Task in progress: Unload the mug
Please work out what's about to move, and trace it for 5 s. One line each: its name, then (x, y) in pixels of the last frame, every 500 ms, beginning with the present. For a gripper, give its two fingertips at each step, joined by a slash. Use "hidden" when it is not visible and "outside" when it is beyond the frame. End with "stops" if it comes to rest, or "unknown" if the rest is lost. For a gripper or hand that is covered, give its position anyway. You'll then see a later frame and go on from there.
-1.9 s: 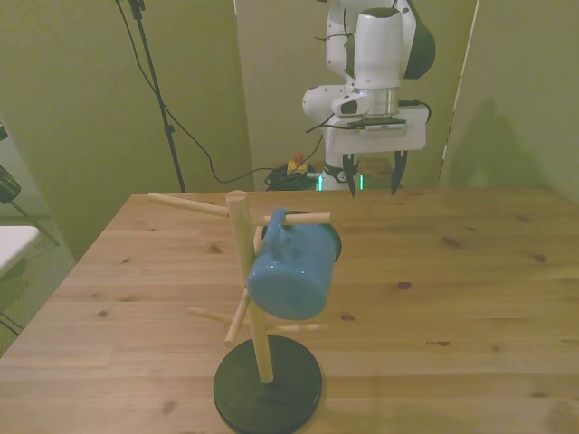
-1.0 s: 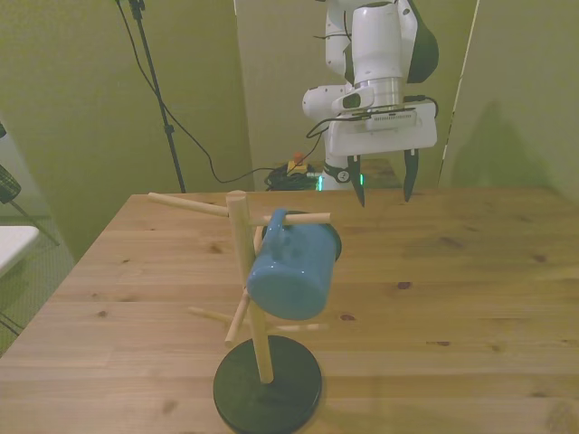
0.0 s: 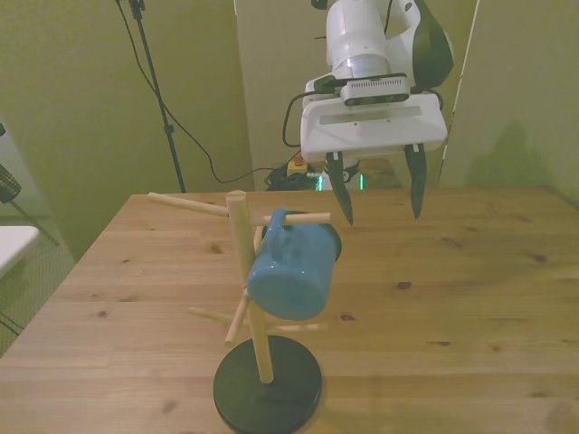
blue enamel mug: (294, 265) (294, 265) (294, 265) (294, 265) (294, 265) (293, 265) (293, 266) (295, 265) (309, 261) (340, 263) (375, 266)
gripper: (355, 218)/(415, 212) (318, 216)/(385, 211) (285, 234)/(355, 231) (294, 243)/(366, 242) (306, 253)/(380, 251) (304, 276)/(383, 273) (306, 279)/(380, 275) (325, 278)/(363, 276) (345, 275)/(352, 274) (367, 266)/(367, 266) (415, 274)/(415, 274)

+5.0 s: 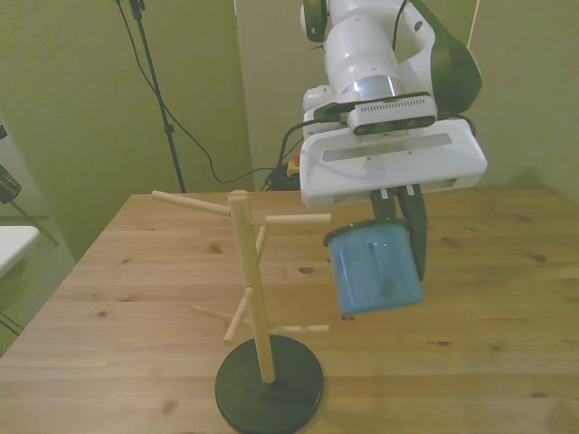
blue enamel mug: (375, 266) (386, 283) (398, 249) (366, 236) (356, 229) (389, 201) (372, 223) (356, 245) (345, 263) (344, 275) (344, 279)
gripper: (415, 274)/(415, 274) (423, 288)/(423, 288) (427, 255)/(427, 255) (385, 247)/(385, 247) (369, 239)/(369, 239) (413, 194)/(413, 194) (385, 229)/(385, 229) (376, 246)/(376, 246) (367, 271)/(367, 271) (366, 282)/(366, 282) (359, 281)/(372, 282)

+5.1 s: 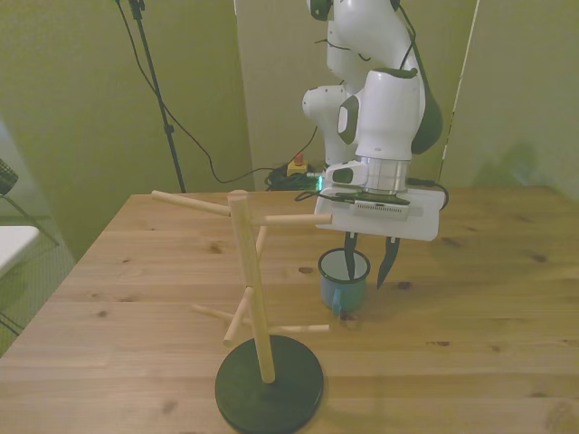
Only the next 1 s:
gripper: (357, 280)/(376, 283) (359, 263)/(398, 264) (357, 232)/(403, 228)

